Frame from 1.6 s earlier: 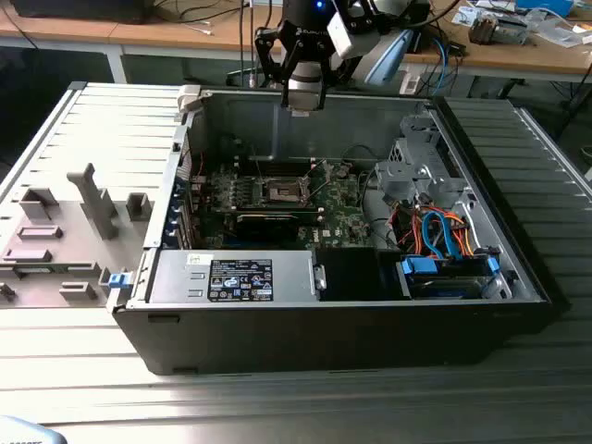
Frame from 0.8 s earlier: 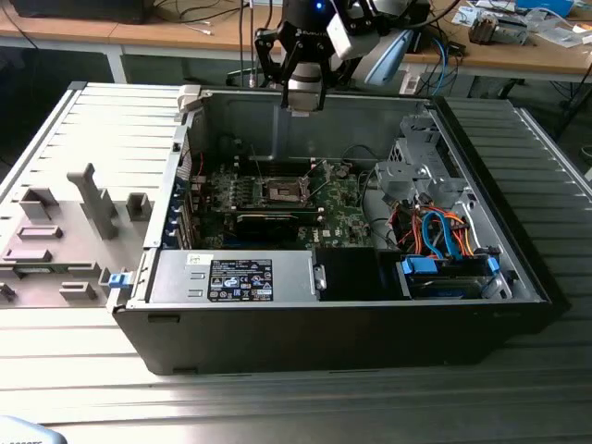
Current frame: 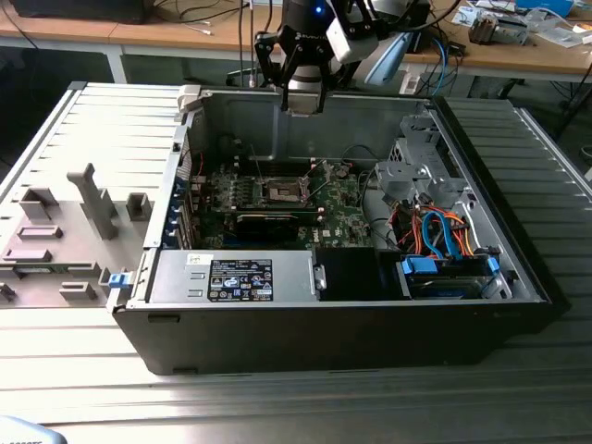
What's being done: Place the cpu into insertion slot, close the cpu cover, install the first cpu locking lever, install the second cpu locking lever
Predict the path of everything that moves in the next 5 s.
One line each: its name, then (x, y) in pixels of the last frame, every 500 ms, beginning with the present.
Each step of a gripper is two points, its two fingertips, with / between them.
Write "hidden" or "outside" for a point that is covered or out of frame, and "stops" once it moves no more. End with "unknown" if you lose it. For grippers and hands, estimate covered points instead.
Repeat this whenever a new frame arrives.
silver CPU chip: (302, 105) (302, 106) (302, 108) (302, 109) (302, 111) (301, 116) (300, 120) stops
gripper: (316, 112)/(286, 111) (316, 114)/(286, 112) (316, 114)/(286, 113) (316, 115)/(286, 114) (315, 118)/(286, 117) (315, 119)/(285, 118) (314, 127)/(285, 126) stops

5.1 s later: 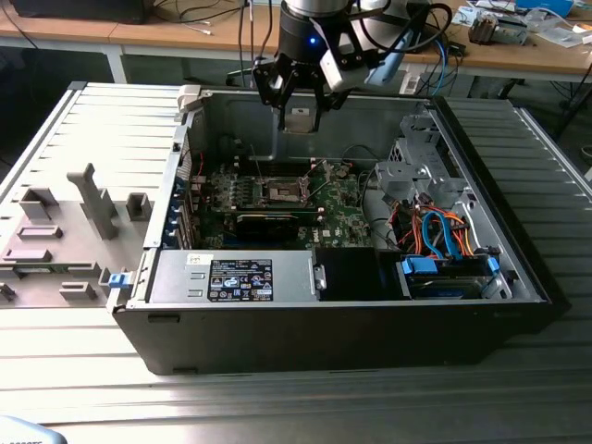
silver CPU chip: (299, 124) (298, 125) (298, 127) (297, 128) (297, 130) (295, 131) (293, 133) stops
gripper: (312, 130)/(283, 129) (312, 132)/(283, 130) (311, 135)/(283, 134) (311, 135)/(283, 134) (311, 136)/(283, 134) (308, 138)/(280, 137) (306, 139)/(278, 138) stops

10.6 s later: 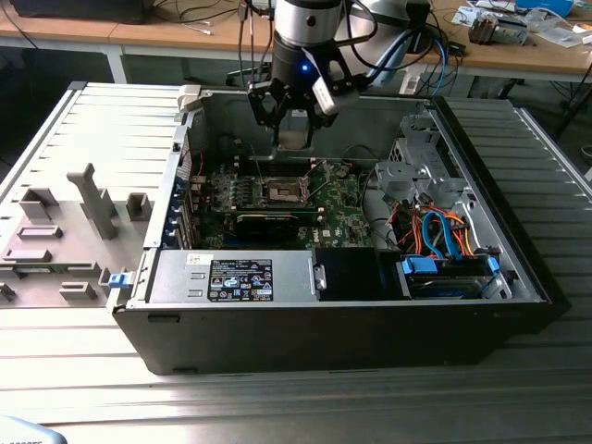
silver CPU chip: (291, 141) (291, 143) (291, 145) (291, 148) (291, 149) stops
gripper: (305, 146)/(277, 146) (304, 149)/(277, 148) (305, 153)/(277, 153) (305, 155)/(277, 154) stops

